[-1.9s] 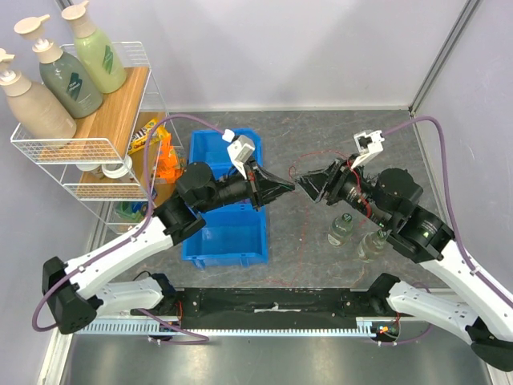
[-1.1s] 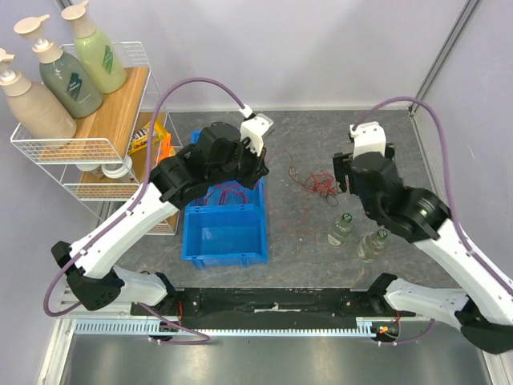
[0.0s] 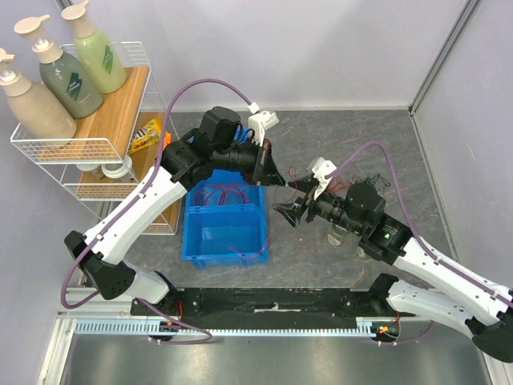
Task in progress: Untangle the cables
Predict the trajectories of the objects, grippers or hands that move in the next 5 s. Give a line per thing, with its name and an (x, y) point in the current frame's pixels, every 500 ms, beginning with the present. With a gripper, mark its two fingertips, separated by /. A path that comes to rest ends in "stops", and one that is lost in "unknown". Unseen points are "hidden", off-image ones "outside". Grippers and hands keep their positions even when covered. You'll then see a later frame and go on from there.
thin orange wire: (269, 221) (293, 207) (307, 215) (309, 213) (303, 189) (232, 145) (222, 157) hidden hidden hidden hidden
red wire: (333, 185) (333, 185) (333, 185) hidden (320, 184) (320, 184) (320, 184) (320, 184) (325, 184) (325, 183) (341, 136)
black wire bundle: (370, 184) (370, 184) (370, 184) hidden hidden hidden hidden hidden hidden hidden (288, 148)
dark brown wire: (309, 183) (309, 183) (309, 183) hidden (309, 183) (309, 183) (309, 183) (310, 184) (319, 188) (323, 190) (354, 121)
robot's left gripper: (285, 183)/(285, 183) (291, 172)/(291, 172) (266, 171)/(276, 179) (295, 192)/(304, 198) (292, 185)/(292, 185) (230, 157)/(230, 157) (214, 187)/(214, 187) (204, 189)/(229, 186) (228, 178)/(248, 181) (241, 182)/(257, 188) (248, 183)/(262, 190)
robot's right gripper: (272, 205)/(286, 185) (279, 180)/(279, 180) (284, 178)/(284, 178) (290, 171)/(290, 171) (291, 172)/(307, 172) (335, 171)/(361, 172) (334, 172)/(362, 173) (312, 169)/(341, 166) (294, 178)/(308, 171) (297, 177)/(297, 177) (372, 88)/(372, 88)

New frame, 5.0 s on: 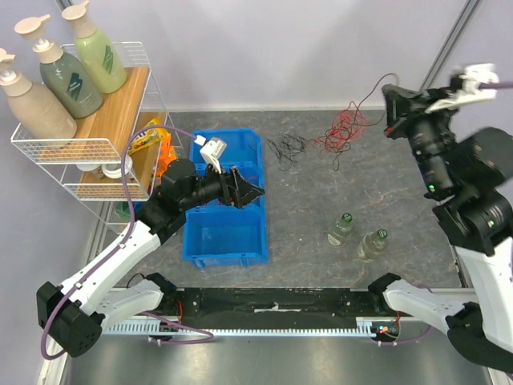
red wire: (343, 130) (346, 149) (338, 160) (320, 162) (347, 205) (315, 210) (318, 207) (323, 171) (351, 205) (345, 199) (333, 197)
black wire bundle: (288, 148) (313, 178) (319, 191) (308, 187) (331, 204) (310, 228) (310, 226) (323, 170) (332, 215) (333, 214) (322, 217)
dark brown wire: (358, 112) (346, 134) (335, 144) (323, 144) (382, 151) (344, 147) (338, 147) (361, 114) (370, 133) (350, 135) (347, 133)
robot's left gripper: (249, 184)/(263, 190) (251, 181)/(264, 188) (296, 177)/(309, 184) (319, 169)/(323, 170) (302, 179)/(302, 179) (311, 167)/(323, 174) (324, 177)/(334, 184) (297, 180)/(300, 180) (293, 187)/(305, 189) (327, 181)/(334, 190) (339, 172)/(344, 175)
robot's right gripper: (379, 85)/(379, 85) (332, 148)/(332, 148) (335, 120)/(335, 120) (325, 126)/(325, 126) (392, 98)/(392, 98) (352, 104)/(352, 104) (344, 101)/(344, 101) (384, 70)/(384, 70) (379, 70)/(379, 70) (356, 75)/(356, 75) (353, 74)/(353, 74)

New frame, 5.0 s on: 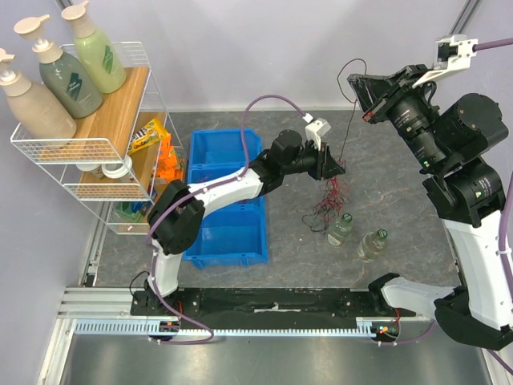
red wire: (332, 197) (326, 189) (315, 195) (299, 195) (298, 197) (298, 200) (301, 197) (303, 198) (303, 198) (308, 189) (314, 180)
black wire bundle: (321, 217) (320, 209) (311, 215) (292, 219) (290, 220) (290, 222) (290, 222) (290, 222) (291, 222) (298, 217) (305, 213)
dark brown wire: (347, 132) (334, 138) (325, 153) (304, 176) (301, 178) (311, 181) (313, 181) (314, 181) (314, 180) (315, 174) (317, 167)
robot's left gripper: (340, 169)/(343, 170) (314, 166)/(314, 166) (305, 174)/(305, 174) (300, 168)/(300, 168) (300, 170)/(300, 170) (295, 172)/(305, 174) (291, 176)/(300, 179) (286, 181)/(299, 185) (306, 180)/(307, 180) (300, 176)/(300, 176) (291, 156)/(291, 156)
robot's right gripper: (353, 74)/(353, 74) (358, 98)/(358, 98) (342, 118)/(343, 118) (316, 169)/(336, 165) (305, 192)/(316, 190) (308, 185)/(308, 185) (311, 182)/(311, 182) (312, 182)/(312, 182) (312, 183)/(312, 183) (334, 184)/(334, 184) (342, 183)/(364, 185)

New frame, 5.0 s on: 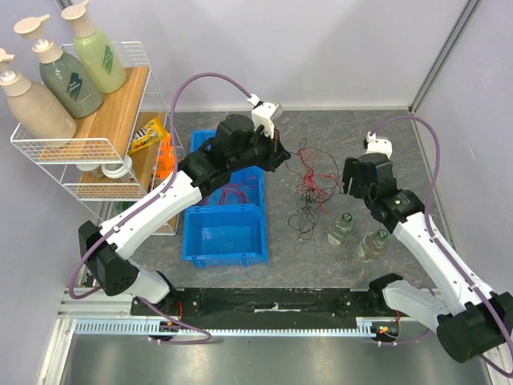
red wire: (314, 180) (282, 177) (289, 182) (323, 175) (352, 173) (352, 175) (347, 174) (336, 182) stops
black wire bundle: (305, 213) (282, 204) (281, 205) (307, 200) (338, 197) (348, 197) stops
dark brown wire: (317, 167) (303, 178) (305, 183) (304, 172) (279, 145) (255, 127) (245, 121) (239, 138) (220, 137) (220, 135) (236, 142)
robot's left gripper: (289, 154)/(289, 154) (287, 152)/(287, 152) (290, 155)/(290, 155) (276, 156)/(276, 156) (235, 121)/(235, 121) (152, 66)/(152, 66) (185, 57)/(185, 57) (201, 66)/(201, 66) (184, 71)/(184, 71) (190, 73)/(190, 73) (202, 85)/(202, 85)
robot's right gripper: (346, 180)/(369, 183) (322, 156)/(335, 154) (297, 156)/(301, 155) (347, 151)/(347, 151) (390, 163)/(390, 163) (387, 164)/(387, 164) (353, 154)/(376, 156) (306, 179)/(327, 185) (278, 171)/(292, 183) (272, 175)/(283, 187) (281, 181)/(281, 181)

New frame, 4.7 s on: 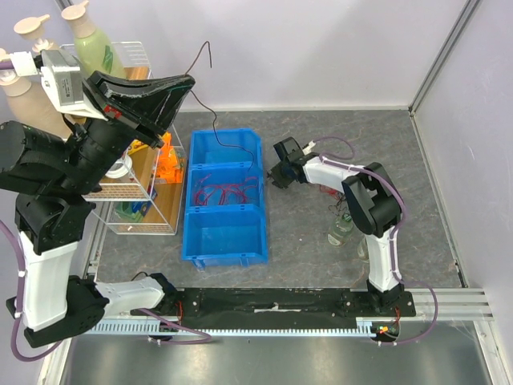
dark brown wire: (221, 135) (251, 148) (257, 153) (245, 195) (252, 228) (256, 232) (255, 236) (249, 238) (235, 237) (226, 237) (230, 240)
robot's left gripper: (194, 75)/(194, 75) (222, 96)/(222, 96) (247, 106)/(247, 106) (218, 158)/(218, 158) (216, 222)/(216, 222) (216, 232)/(221, 232) (203, 210)/(221, 214) (198, 196)/(216, 202) (183, 182)/(201, 192) (185, 181)/(203, 191) (201, 174)/(220, 182)
robot's right gripper: (271, 177)/(275, 181) (294, 152)/(294, 152) (315, 108)/(315, 108) (254, 176)/(254, 176) (226, 229)/(226, 229) (227, 227)/(227, 227) (227, 229)/(227, 229) (219, 237)/(219, 237) (191, 209)/(191, 209) (204, 218)/(204, 218) (218, 236)/(228, 228)

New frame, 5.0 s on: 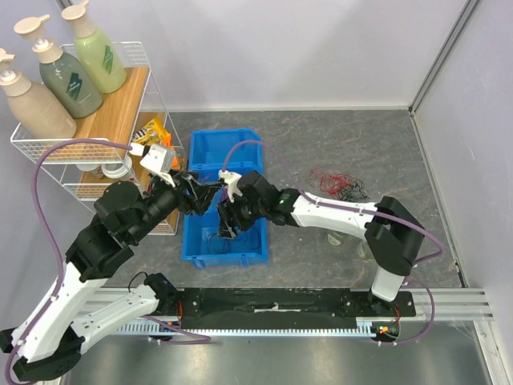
red wire: (332, 182) (332, 182) (330, 183) (342, 155) (328, 148) (322, 158) (306, 163) (300, 173) (301, 185) (302, 198) (291, 179)
robot's left gripper: (201, 173)/(221, 181) (235, 161)/(253, 169) (263, 178)/(277, 187) (275, 175)/(290, 183) (311, 155)/(322, 162) (294, 155)/(310, 161) (308, 160)/(308, 160) (290, 154)/(305, 157) (301, 157)/(315, 170) (325, 163)/(325, 163) (304, 131)/(304, 131)
robot's right gripper: (219, 235)/(231, 225) (317, 164)/(337, 166) (322, 185)/(329, 186) (335, 145)/(335, 145) (323, 131)/(323, 131) (310, 137)/(310, 137) (312, 140)/(312, 140) (354, 139)/(354, 139) (325, 140)/(325, 140) (322, 137)/(323, 137) (313, 167)/(332, 168)

